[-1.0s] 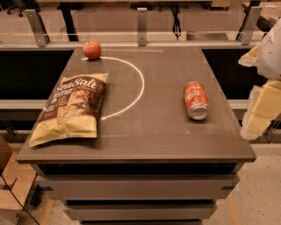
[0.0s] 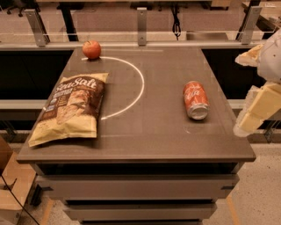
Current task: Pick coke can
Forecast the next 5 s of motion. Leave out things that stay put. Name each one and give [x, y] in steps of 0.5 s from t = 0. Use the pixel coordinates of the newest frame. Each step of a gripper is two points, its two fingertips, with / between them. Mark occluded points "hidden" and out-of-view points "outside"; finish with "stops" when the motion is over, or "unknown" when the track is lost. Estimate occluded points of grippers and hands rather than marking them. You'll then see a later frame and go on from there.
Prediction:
red coke can: [196, 100] [196, 100] [196, 100] [196, 100] [196, 100] [196, 100] [196, 100] [196, 99] [186, 96] [177, 94] [174, 93]
robot gripper: [239, 133]/[237, 60] [213, 121]/[225, 58] [204, 115]/[222, 58] [199, 113]/[219, 59] [191, 111]/[211, 64] [184, 110]/[205, 70] [180, 113]/[201, 78] [180, 114]/[200, 82] [179, 107]/[192, 86] [178, 103]/[187, 86] [176, 100]/[184, 83]

